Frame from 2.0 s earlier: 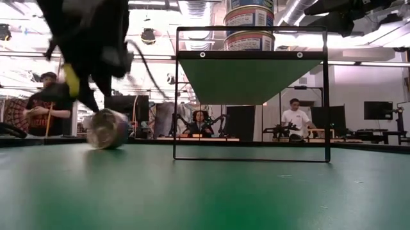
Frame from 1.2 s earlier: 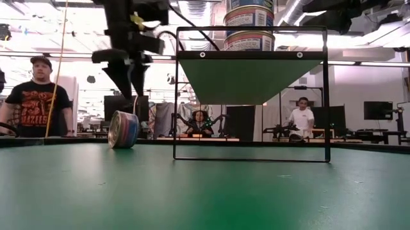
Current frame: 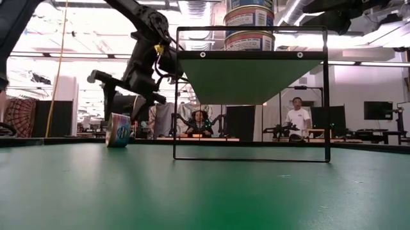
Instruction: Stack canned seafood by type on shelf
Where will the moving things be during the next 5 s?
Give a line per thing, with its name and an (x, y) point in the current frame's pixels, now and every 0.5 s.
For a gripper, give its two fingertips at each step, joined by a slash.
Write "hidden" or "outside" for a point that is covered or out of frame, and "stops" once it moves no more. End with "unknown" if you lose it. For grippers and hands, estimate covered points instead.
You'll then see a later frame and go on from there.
robot's left gripper: (126, 122)/(103, 114) (116, 121)/(103, 118) (107, 65)/(102, 52) outside outside outside outside outside outside outside outside
robot's right gripper: (303, 11)/(302, 26) (309, 20)/(308, 35) (318, 21)/(317, 37) (311, 17)/(311, 34) (309, 19)/(309, 36) stops

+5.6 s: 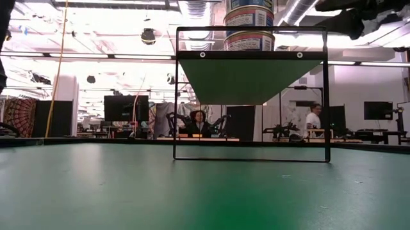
robot's left gripper: outside outside (153, 21)/(142, 4) (139, 49)/(128, 37) (124, 56)/(115, 45) (122, 60)/(115, 47) (122, 65)/(115, 54) (106, 101)/(98, 95) (88, 124)/(79, 120) stops
robot's right gripper: (315, 10)/(313, 28) (326, 4)/(323, 24) (317, 23)/(319, 40) (315, 38)/(317, 53) (319, 35)/(318, 51) (332, 23)/(324, 43) (330, 34)/(323, 52) (329, 50)/(322, 63) stops

